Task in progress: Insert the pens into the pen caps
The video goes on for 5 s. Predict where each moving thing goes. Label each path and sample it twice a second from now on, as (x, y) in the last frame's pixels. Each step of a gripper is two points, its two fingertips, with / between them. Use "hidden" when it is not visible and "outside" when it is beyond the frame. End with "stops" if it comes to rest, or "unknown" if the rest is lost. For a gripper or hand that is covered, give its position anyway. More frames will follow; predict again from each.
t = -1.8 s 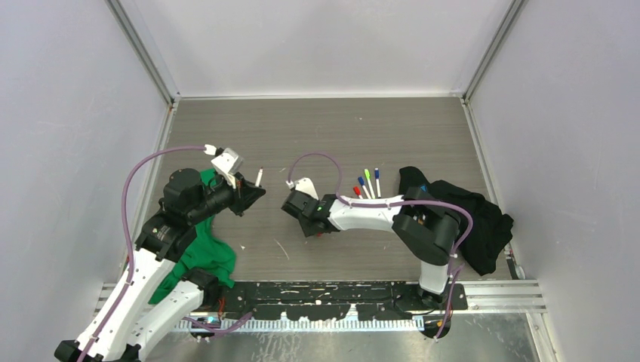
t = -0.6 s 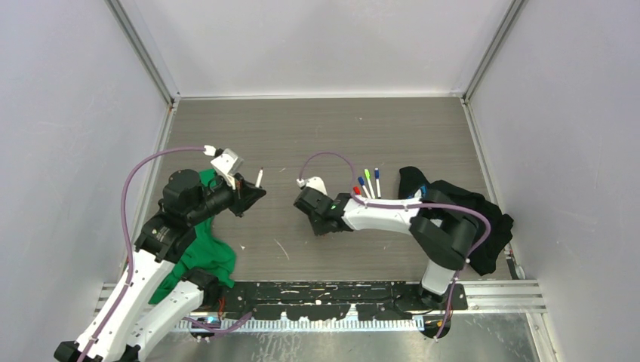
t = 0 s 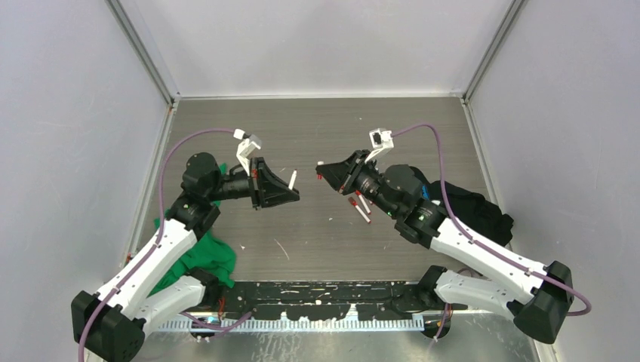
white marker pen: (292, 181) (296, 190) (297, 195) (297, 195) (297, 195) (297, 195) (296, 196) (295, 200) (293, 202) (292, 207) (290, 211)
red pen cap: (320, 171) (312, 167) (305, 172) (304, 174) (303, 175) (303, 176) (302, 178) (300, 183) (298, 186) (299, 193) (297, 197)
robot's left gripper: (299, 194)/(299, 195) (302, 205)/(302, 206) (302, 209)/(302, 210) (302, 211)/(302, 212) (302, 210)/(302, 212) (302, 210)/(302, 212) (301, 210)/(301, 211) (301, 214)/(300, 215) (299, 213)/(299, 214) (296, 219)/(296, 220) (294, 223)/(294, 224)
robot's right gripper: (319, 166)/(321, 165) (313, 160)/(314, 159) (304, 169)/(304, 167) (304, 168)/(304, 167) (302, 170)/(304, 169) (302, 172)/(303, 170) (301, 174)/(301, 172) (299, 181)/(300, 178) (297, 183)/(298, 181) (297, 193)/(298, 191) (293, 198)/(295, 196)

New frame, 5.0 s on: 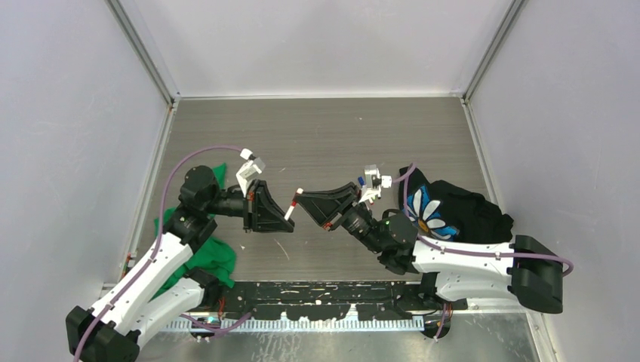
white marker pen: (290, 211) (288, 218) (289, 216) (290, 214) (291, 212) (333, 198) (351, 223) (362, 222) (368, 221) stops
red pen cap: (297, 197) (295, 205) (295, 203) (296, 201) (293, 202) hidden hidden hidden (356, 210) stops
robot's left gripper: (294, 223)/(294, 224) (291, 230)/(291, 231) (288, 233)/(287, 234) (294, 228)/(293, 229) (295, 203)/(297, 225) (268, 178)/(286, 202) (232, 170)/(261, 179) (232, 170)/(261, 179) (232, 170)/(262, 179) (218, 171)/(244, 164) (197, 186)/(220, 175)
robot's right gripper: (293, 199)/(294, 197) (291, 208)/(292, 206) (282, 210)/(284, 209) (294, 204)/(296, 202) (291, 201)/(294, 198) (329, 174)/(333, 173) (340, 211)/(343, 209) (349, 210)/(352, 208) (339, 208)/(355, 194) (376, 167)/(399, 167) (409, 174)/(433, 178)

